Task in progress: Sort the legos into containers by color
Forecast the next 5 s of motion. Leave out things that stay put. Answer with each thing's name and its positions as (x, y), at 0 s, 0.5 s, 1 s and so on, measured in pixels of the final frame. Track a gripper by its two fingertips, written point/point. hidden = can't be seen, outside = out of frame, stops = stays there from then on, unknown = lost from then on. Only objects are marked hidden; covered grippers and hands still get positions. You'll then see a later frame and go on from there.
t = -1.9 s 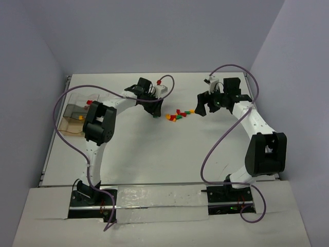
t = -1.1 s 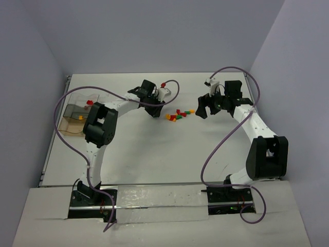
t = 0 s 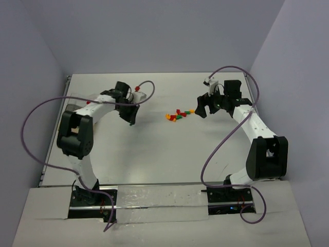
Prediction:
small green lego: (131, 124) (88, 121) (84, 127) (84, 130) stops
long green lego: (188, 112) (188, 112) (188, 112) (188, 112) (188, 112) (188, 112) (188, 112) (187, 111) (188, 105) (170, 109) (156, 113)
red lego brick: (184, 114) (184, 114) (184, 114) (184, 114) (184, 114) (184, 114) (183, 114) (183, 113) (183, 107) (165, 111) (151, 114)
robot's left gripper: (134, 123)/(134, 123) (91, 117)/(92, 117) (84, 126)/(85, 126) (81, 124)/(86, 124) (84, 108)/(90, 109) (92, 109)/(97, 110) (92, 109)/(97, 111) (92, 110)/(97, 111) (106, 106)/(110, 106) (131, 109)/(136, 108) (144, 113)/(148, 111)
robot's right gripper: (195, 112)/(206, 104) (187, 113)/(199, 104) (188, 114)/(200, 105) (189, 114)/(201, 105) (194, 113)/(198, 103) (193, 110)/(194, 103) (192, 113)/(192, 107) (190, 112)/(190, 111) (191, 104)/(191, 103) (169, 108)/(169, 107) (161, 113)/(161, 112)

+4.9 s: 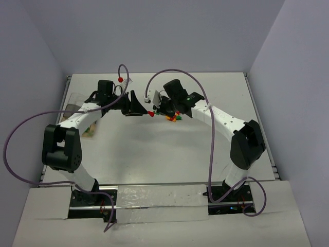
long yellow lego: hidden hidden hidden hidden (156, 117) (152, 129) (150, 136) stops
long green lego: (156, 113) (156, 113) (156, 113) (152, 116) (143, 117) (134, 120) (135, 127) (136, 132) (137, 132) (138, 130) (138, 128)
red lego brick: (151, 114) (151, 114) (151, 115) (147, 117) (138, 119) (129, 122) (130, 128) (131, 133) stops
robot's left gripper: (143, 114)/(147, 112) (148, 113)/(150, 112) (149, 113)/(150, 113) (145, 116)/(146, 116) (139, 117)/(140, 118) (127, 119)/(128, 119) (127, 126)/(128, 126) (129, 131)/(129, 131) stops
robot's right gripper: (161, 113)/(161, 112) (160, 113)/(161, 112) (161, 114)/(161, 112) (161, 114)/(161, 113) (159, 116)/(160, 115) (155, 133)/(155, 132) (149, 138)/(152, 131) (144, 132)/(144, 126) (141, 132)/(141, 129) (140, 133)/(140, 131) (140, 132)/(140, 132)

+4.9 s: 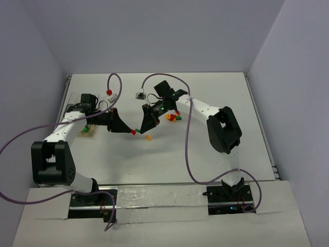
long green lego: (138, 131) (140, 118) (144, 111) (147, 111) (147, 111) (147, 109) (140, 112) (135, 110) (134, 110) (132, 114) (117, 114)
red lego brick: (133, 132) (129, 134) (102, 109) hidden (91, 96) (94, 101) hidden hidden hidden hidden hidden
robot's left gripper: (131, 130)/(131, 130) (126, 132)/(127, 133) (96, 107)/(98, 107) (86, 89)/(87, 89) (89, 95)/(90, 94) (86, 97)/(94, 95) (110, 89)/(116, 89) (127, 110)/(130, 109) (130, 114)/(132, 113) (130, 113)/(131, 112) (124, 114)/(124, 114)
robot's right gripper: (140, 133)/(140, 132) (142, 120)/(142, 119) (145, 112)/(146, 112) (148, 114)/(149, 113) (149, 114)/(150, 112) (149, 112)/(150, 111) (142, 114)/(143, 113) (135, 110)/(136, 108) (136, 112)/(137, 110) (133, 118)/(134, 115) (131, 124)/(136, 109)

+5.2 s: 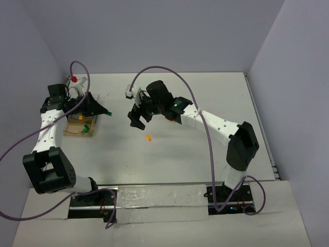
long yellow lego: (149, 137) (149, 137) (149, 137) (149, 137) (149, 137) (149, 137) hidden hidden hidden (86, 111) (90, 116)
long green lego: (109, 113) (81, 123) (76, 127) (75, 129) hidden hidden hidden hidden (75, 129) stops
robot's left gripper: (107, 111)/(107, 110) (76, 119)/(77, 119) (75, 123)/(80, 123) (105, 106)/(111, 111) (145, 129)/(149, 135) (146, 135)/(151, 141) (147, 136)/(151, 140) (131, 123)/(135, 125) (83, 101)/(88, 101) (83, 109)/(89, 109) (82, 108)/(90, 107)
robot's right gripper: (131, 124)/(137, 109) (138, 125)/(145, 111) (147, 118)/(155, 106) (176, 103)/(188, 97) (186, 101)/(198, 96) (186, 101)/(197, 96) (186, 101)/(197, 97) (185, 102)/(196, 97) (181, 106)/(192, 100) (182, 108)/(194, 101) (178, 108)/(187, 103)

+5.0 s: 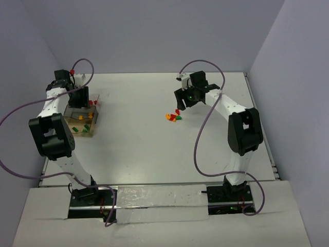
small red lego: (177, 111) (177, 111) (177, 111) (177, 112) (169, 104) (156, 103) (146, 101) hidden hidden (107, 100) (90, 101)
robot's left gripper: (82, 107)/(90, 107) (83, 100)/(92, 100) (84, 101)/(93, 101) (85, 100)/(93, 100) (103, 103)/(110, 102) (131, 103)/(138, 104) (140, 100)/(148, 101) (141, 102)/(148, 103) (145, 103)/(146, 103) (106, 103)/(107, 103) (86, 99)/(87, 99)
robot's right gripper: (178, 108)/(186, 103) (174, 108)/(180, 106) (174, 112)/(179, 110) (175, 112)/(177, 111) (166, 103)/(169, 103) (154, 96)/(155, 97) (145, 100)/(147, 102) (145, 100)/(146, 102) (144, 100)/(146, 103) (142, 97)/(151, 106) (152, 97)/(164, 99)

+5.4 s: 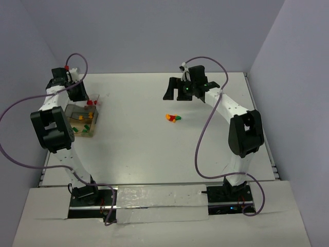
multicolored lego cluster: (173, 118) (173, 118) (173, 118) (173, 118) (171, 120) (163, 121) (156, 123) (148, 126) (146, 126) (144, 125) (142, 124)
robot's left gripper: (85, 99)/(89, 98) (84, 97)/(90, 95) (90, 88)/(96, 87) (91, 90)/(97, 89) (92, 90)/(98, 90) (94, 94)/(100, 93) (94, 94)/(100, 93) (128, 124)/(132, 121) (136, 119)/(139, 117) (139, 122)/(142, 121) (141, 122)/(142, 121)
robot's right gripper: (163, 99)/(176, 99) (176, 110)/(184, 107) (182, 121)/(185, 117) (175, 122)/(177, 118) (177, 124)/(178, 121) (172, 120)/(173, 118) (159, 138)/(160, 136) (152, 132)/(153, 130) (147, 133)/(148, 130) (144, 128)/(145, 126) (145, 127)/(146, 125)

